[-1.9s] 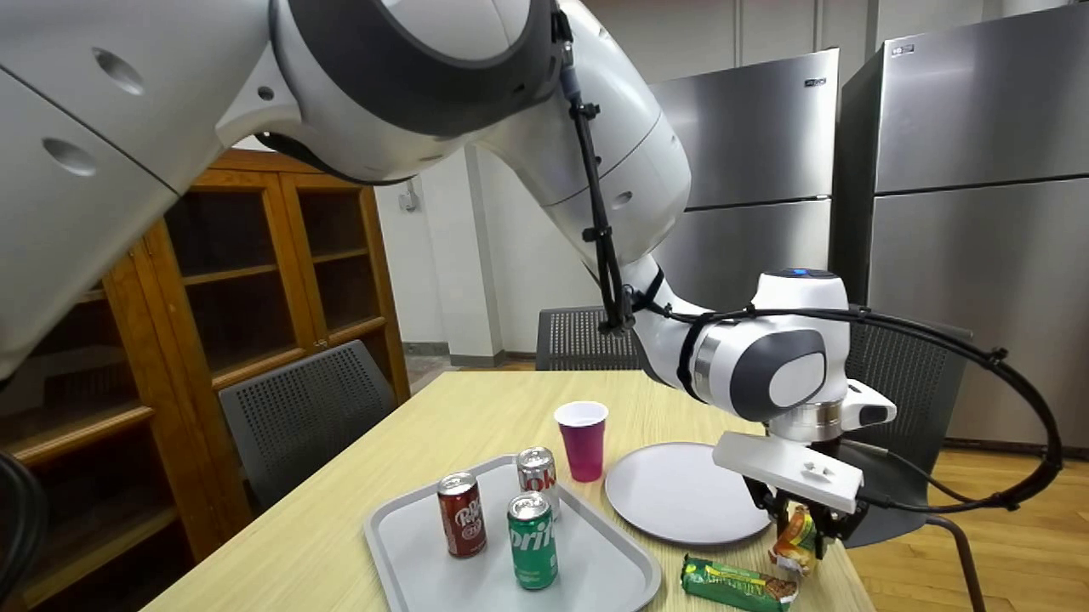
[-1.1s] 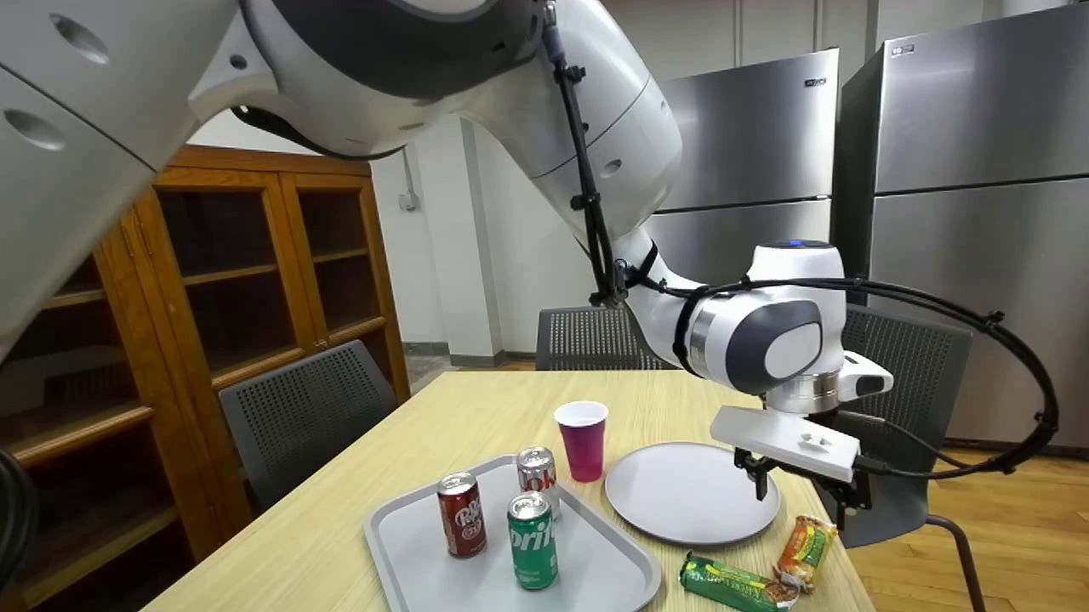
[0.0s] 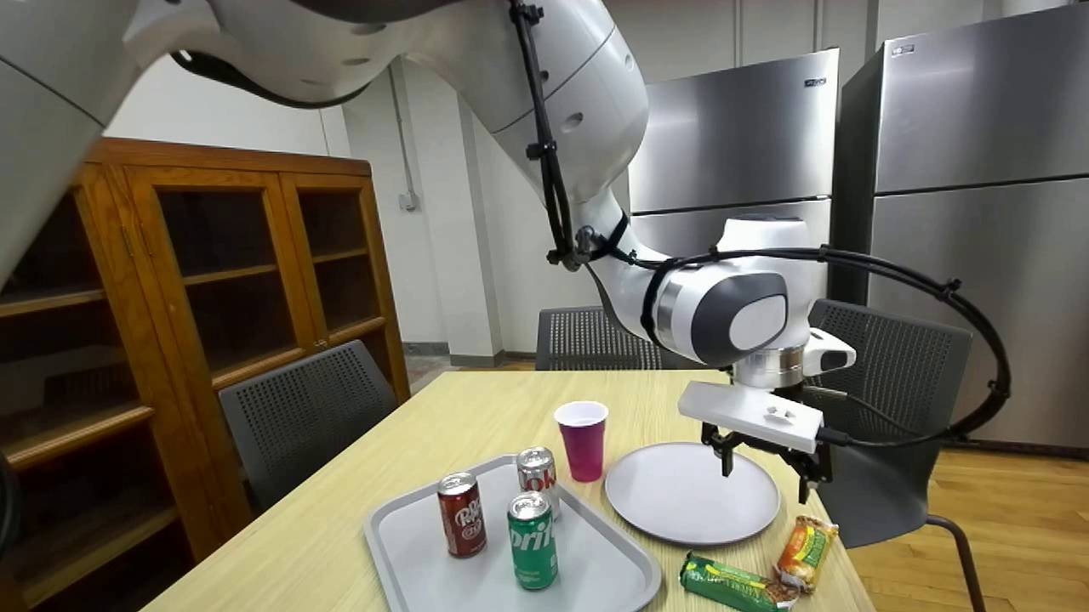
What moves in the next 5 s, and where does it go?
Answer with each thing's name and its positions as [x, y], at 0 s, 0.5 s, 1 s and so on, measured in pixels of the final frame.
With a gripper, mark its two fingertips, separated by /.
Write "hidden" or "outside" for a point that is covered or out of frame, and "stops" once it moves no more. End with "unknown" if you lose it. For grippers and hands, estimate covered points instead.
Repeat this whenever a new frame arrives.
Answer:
gripper: [804, 500]/[732, 478] [789, 472]/[719, 460] [742, 438]/[677, 430] [697, 429]/[634, 425] [658, 439]/[596, 439] [625, 435]/[563, 441] [595, 430]/[535, 439] [571, 430]/[512, 438] [571, 430]/[512, 438] [574, 440]/[515, 446] [567, 444]/[509, 447]

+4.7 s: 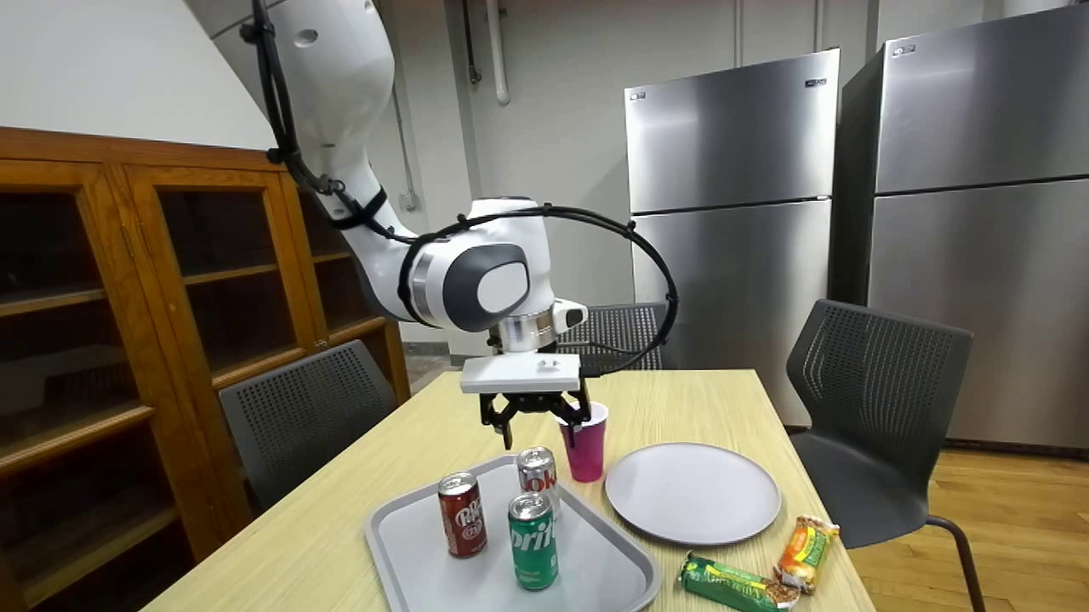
silver Diet Coke can: [539, 485] [539, 485] [539, 485] [539, 485] [539, 485] [539, 485] [539, 485] [539, 485] [554, 470] [588, 458] [620, 459]
gripper: [571, 443]/[512, 447] [562, 445]/[504, 447] [555, 450]/[500, 451] [559, 455]/[504, 456] [561, 463]/[506, 464] [562, 465]/[507, 465] [556, 467]/[520, 468] [556, 467]/[520, 467] [570, 451]/[534, 451] [605, 438]/[569, 438] [637, 442]/[600, 440]

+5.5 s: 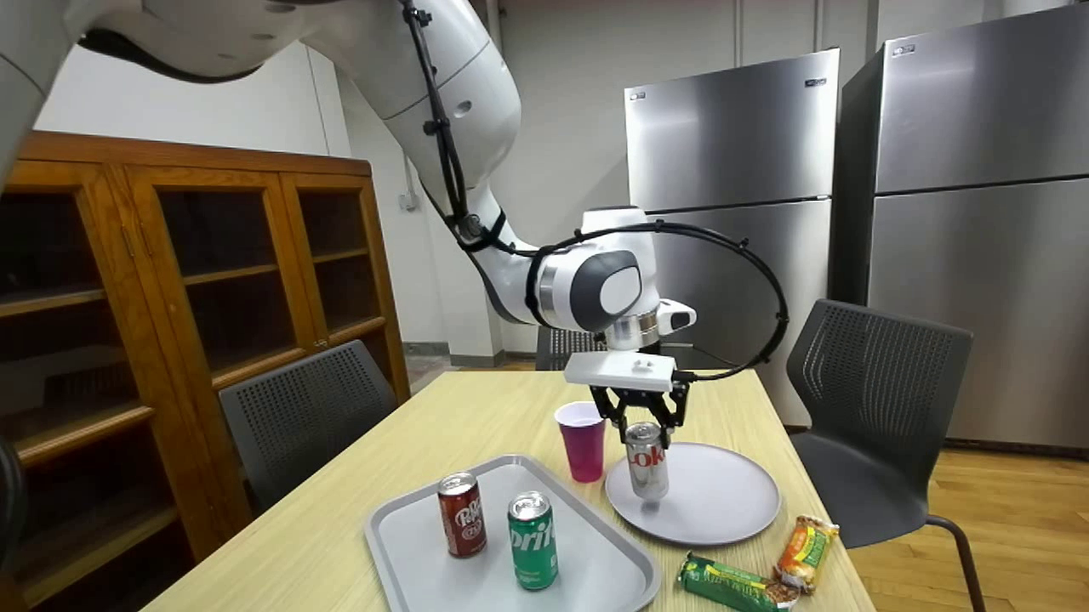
silver Diet Coke can: [647, 462] [667, 456] [683, 465] [698, 475] [708, 478] stops
gripper: [666, 445]/[628, 442] [688, 436]/[649, 432] [704, 451]/[666, 446] [719, 459]/[680, 453] [731, 464]/[691, 457] [748, 451]/[688, 441] [765, 411]/[703, 404] [739, 393]/[678, 387] [737, 395]/[676, 389] [736, 390]/[675, 383] [714, 377]/[652, 371]

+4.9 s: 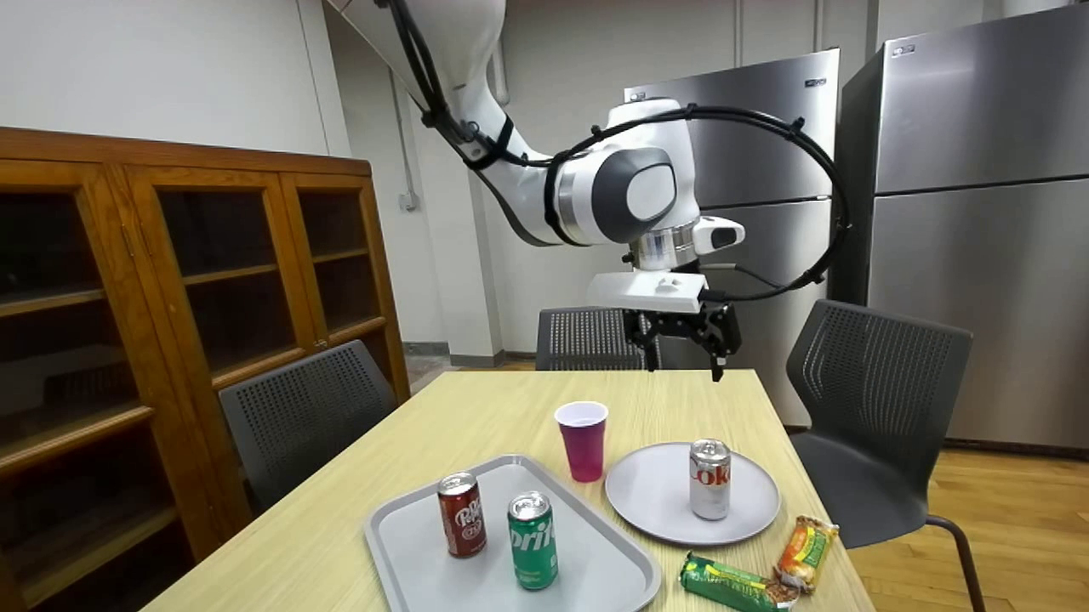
gripper: [719, 378]/[657, 371] [671, 390]/[611, 382] [624, 423]/[565, 412] [596, 452]/[538, 440] [576, 481]/[517, 467] [566, 492]/[507, 477] [561, 507]/[502, 493] [564, 525]/[504, 513] [564, 529]/[504, 517] [554, 533]/[514, 525] [559, 524]/[519, 516]

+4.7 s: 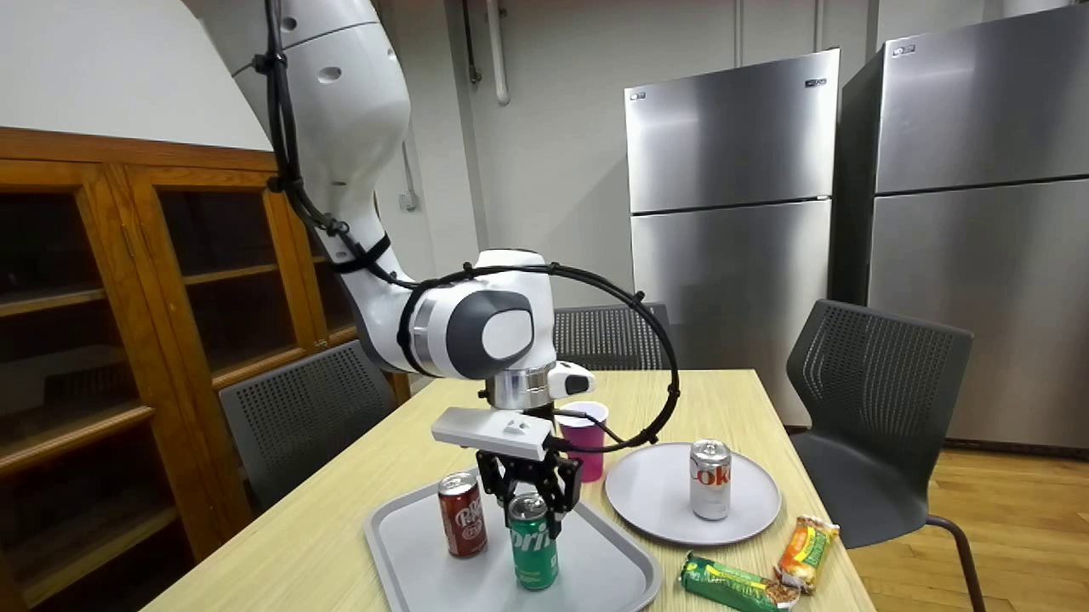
green Sprite can: [533, 542] [547, 510] [578, 458] [604, 435] [627, 423] [645, 417] [655, 425] [661, 432] stops
gripper: [555, 533]/[514, 525] [566, 508]/[526, 500] [600, 452]/[562, 445] [625, 425]/[589, 420] [645, 419]/[610, 413] [663, 413]/[629, 407] [674, 417]/[641, 411] [679, 431]/[647, 424] stops

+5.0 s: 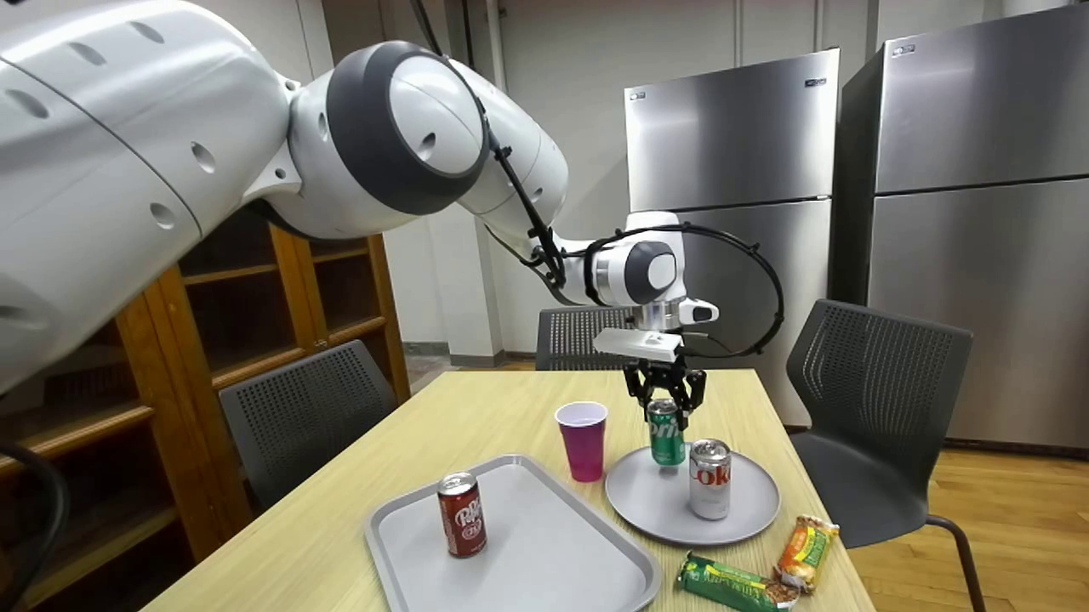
gripper: [684, 429]/[653, 422] [684, 442]/[653, 435] [691, 440]/[648, 431] [697, 430]/[649, 421] [697, 402]/[649, 393] [694, 386]/[646, 379] [686, 375]/[635, 367] [671, 374]/[618, 365] stops

